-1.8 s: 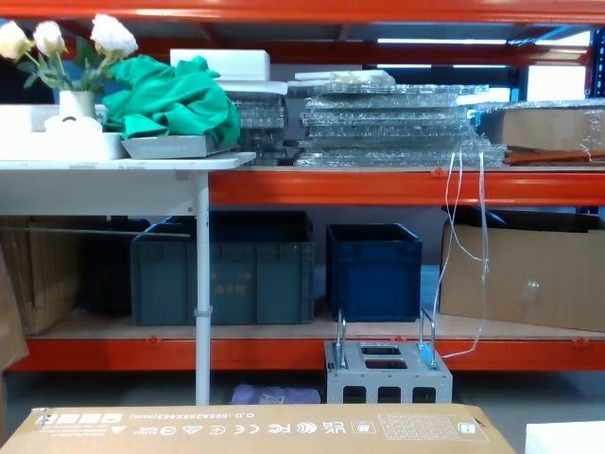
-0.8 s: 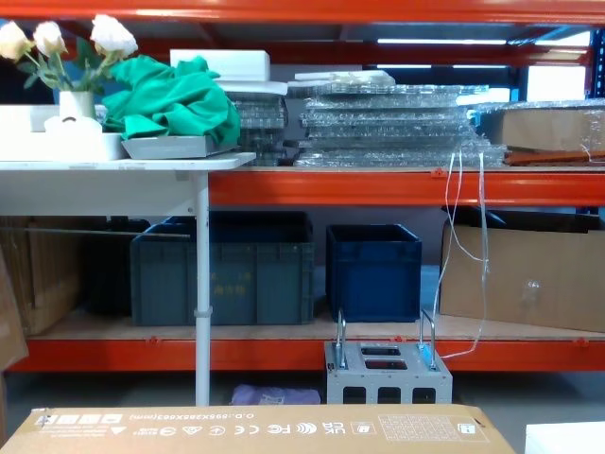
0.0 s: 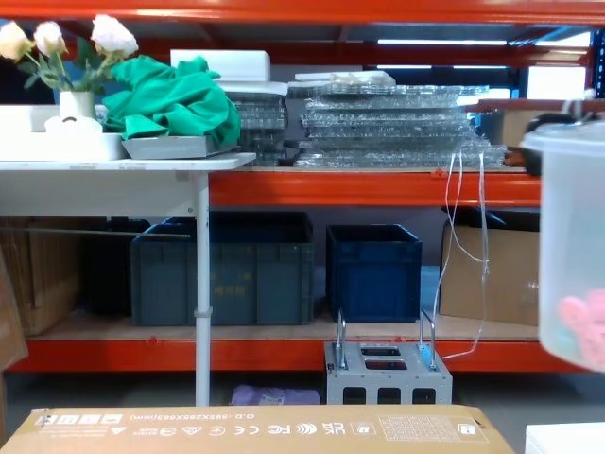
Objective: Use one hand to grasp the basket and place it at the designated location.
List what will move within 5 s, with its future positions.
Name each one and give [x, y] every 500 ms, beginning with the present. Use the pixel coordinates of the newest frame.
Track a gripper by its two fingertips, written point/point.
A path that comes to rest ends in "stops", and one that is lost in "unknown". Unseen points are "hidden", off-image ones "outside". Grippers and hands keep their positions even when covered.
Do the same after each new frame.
clear plastic basket with red bar handle: [581, 241] [542, 275] [507, 306] [471, 338] [425, 365] [392, 392] [370, 415] [373, 432] [382, 438] [389, 439] [404, 441]
black robot gripper: outside outside outside [565, 279]/[588, 302] [515, 330]/[537, 359] [484, 394]/[504, 427] [480, 442]/[502, 452] [488, 452]/[512, 452] [495, 452]/[519, 452] [500, 452]/[525, 452] [506, 411]/[534, 450]

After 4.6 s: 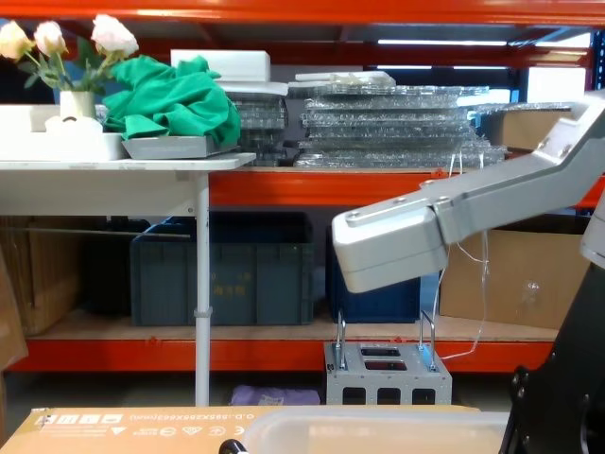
clear plastic basket with red bar handle: [389, 439] [407, 441] [421, 443] [421, 443] [421, 443] [421, 443] [421, 443] [420, 442] [419, 442] [418, 440] [414, 430]
black robot gripper: [501, 452]/[526, 452] [506, 404]/[536, 450] [514, 337]/[548, 412] [521, 294]/[559, 361] [518, 322]/[559, 390] [506, 388]/[547, 422] [493, 452]/[534, 452] [501, 452]/[534, 452] [508, 452]/[535, 452] [509, 452]/[532, 452] [502, 446]/[523, 452]

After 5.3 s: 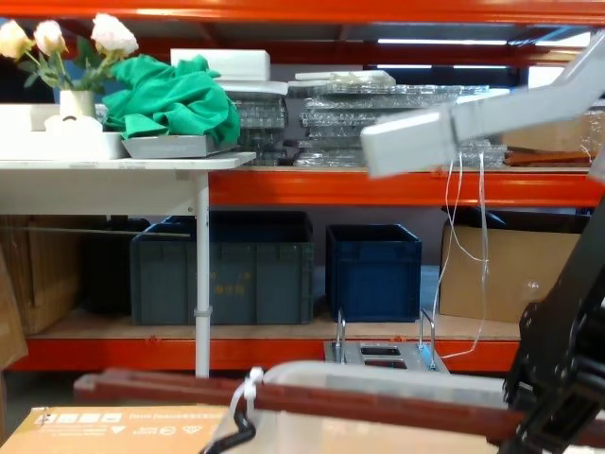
clear plastic basket with red bar handle: [411, 418] [444, 383] [506, 326] [553, 265] [596, 251] hidden hidden hidden hidden hidden hidden
black robot gripper: [497, 435]/[516, 452] [539, 333]/[550, 358] outside outside outside outside outside outside outside outside outside

